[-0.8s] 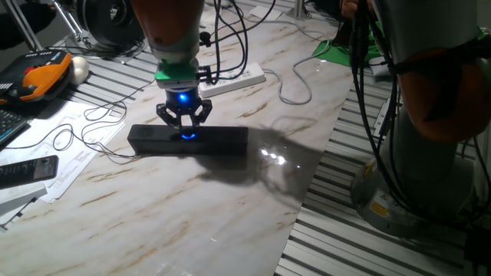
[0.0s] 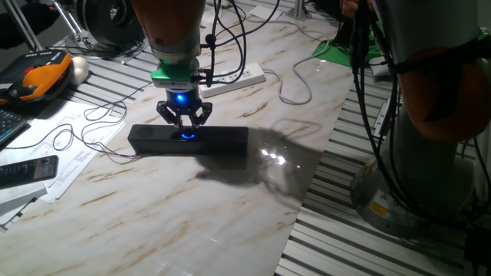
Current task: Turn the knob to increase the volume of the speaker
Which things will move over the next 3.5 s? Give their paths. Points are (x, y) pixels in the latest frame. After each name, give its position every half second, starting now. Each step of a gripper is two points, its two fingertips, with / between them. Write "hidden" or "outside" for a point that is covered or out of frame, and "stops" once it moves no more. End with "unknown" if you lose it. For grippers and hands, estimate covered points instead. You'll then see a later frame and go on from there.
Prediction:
gripper: (182, 133)/(192, 133) (183, 133)/(193, 133) (183, 133)/(193, 134) (178, 132)/(196, 133) (171, 127)/(197, 127) (172, 120)/(197, 119) (180, 120)/(192, 118) (187, 113)/(187, 113)

